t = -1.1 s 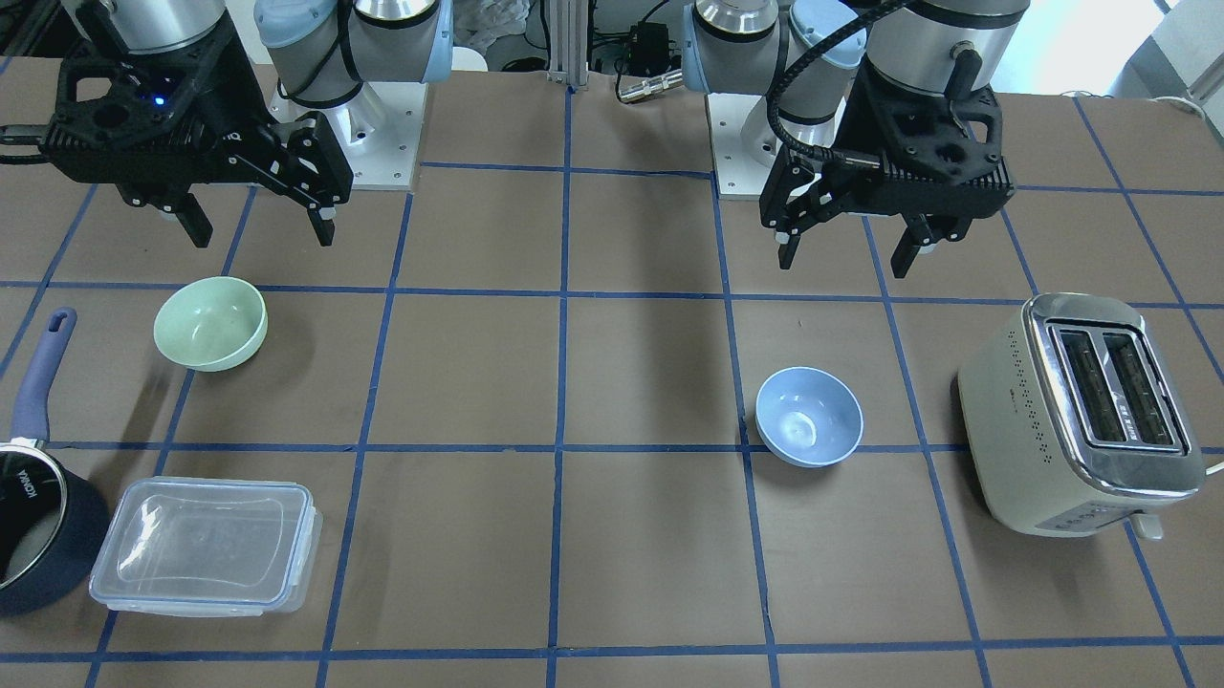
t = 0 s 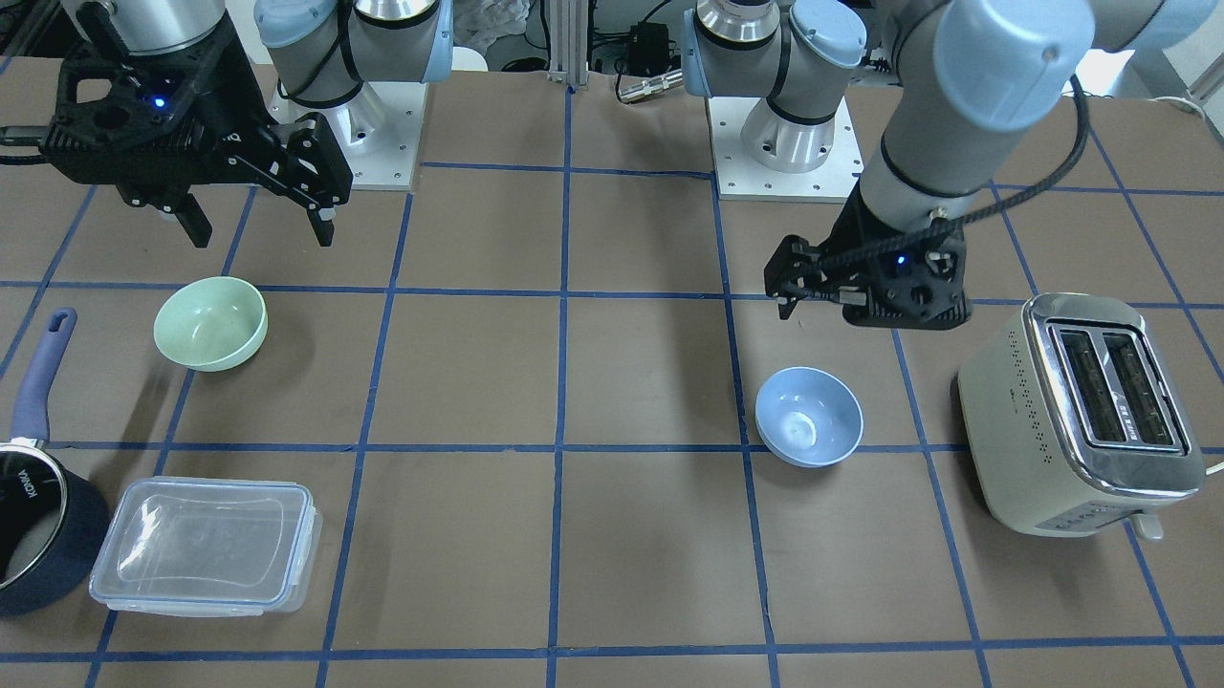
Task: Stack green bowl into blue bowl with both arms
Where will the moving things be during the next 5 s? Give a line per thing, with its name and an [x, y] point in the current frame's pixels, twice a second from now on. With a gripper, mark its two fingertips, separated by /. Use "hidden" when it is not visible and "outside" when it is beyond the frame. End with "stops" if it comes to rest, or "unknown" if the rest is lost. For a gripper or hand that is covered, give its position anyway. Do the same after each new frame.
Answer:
blue bowl: [809, 417] [809, 417] [784, 415] [710, 409] [636, 403] [581, 400] [574, 402] stops
green bowl: [210, 323] [210, 323] [210, 323] [210, 323] [210, 323] [210, 323] [210, 323] [210, 323] [210, 323] [215, 322] [261, 327]
robot's left gripper: [871, 315]/[785, 312] [815, 389]/[746, 388] [788, 402]/[736, 401] [754, 414]/[748, 414] [624, 409]/[620, 409] [527, 410]/[522, 411] [536, 412]/[484, 413] [675, 394]/[592, 390] [826, 280]/[730, 269] [901, 269]/[797, 257] [947, 296]/[843, 290]
robot's right gripper: [324, 239]/[211, 240] [324, 239]/[212, 240] [323, 240]/[211, 241] [322, 240]/[210, 241] [316, 241]/[204, 241] [221, 245]/[114, 245] [148, 271]/[67, 268] [188, 312]/[116, 312] [200, 325]/[144, 329] [178, 325]/[172, 326] [212, 327]/[207, 327]

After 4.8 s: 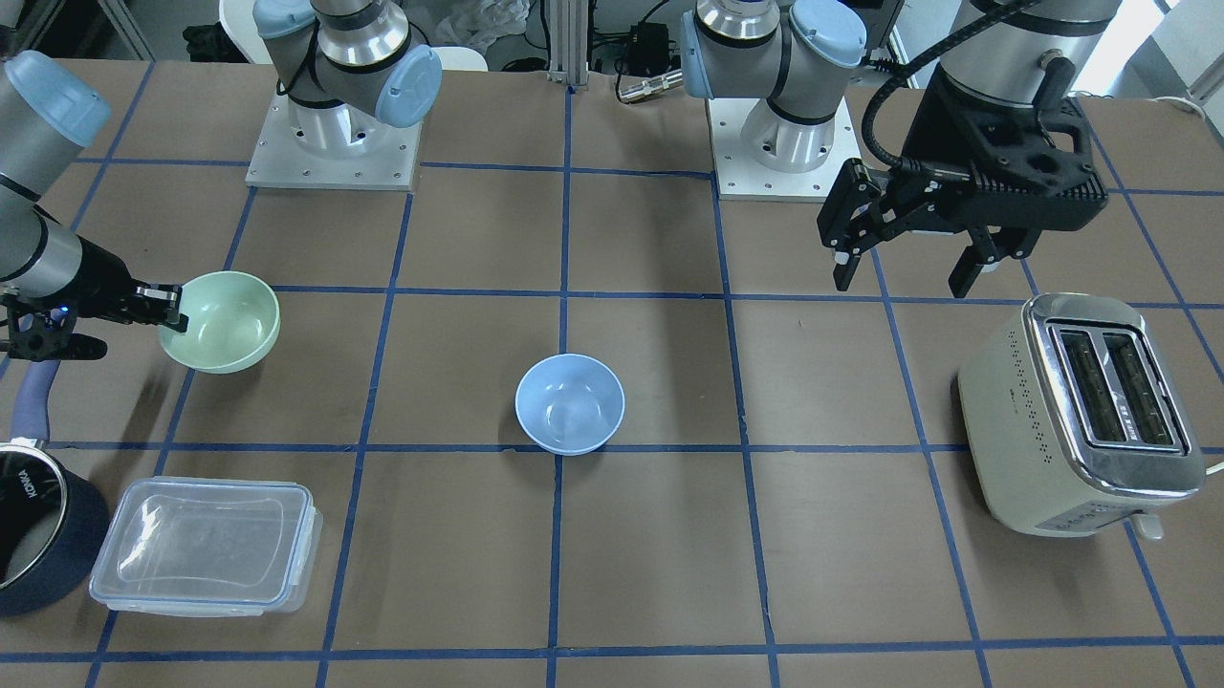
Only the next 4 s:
green bowl: [220, 321] [353, 341] [479, 360] [565, 379] [570, 398] stops
robot's right gripper: [187, 326]/[182, 326] [309, 336]/[305, 335] [447, 355]/[443, 355] [528, 377]/[524, 377] [533, 387]/[515, 386] [518, 387]/[447, 381] [423, 307]/[329, 306] [296, 229]/[194, 231] [280, 229]/[175, 226]

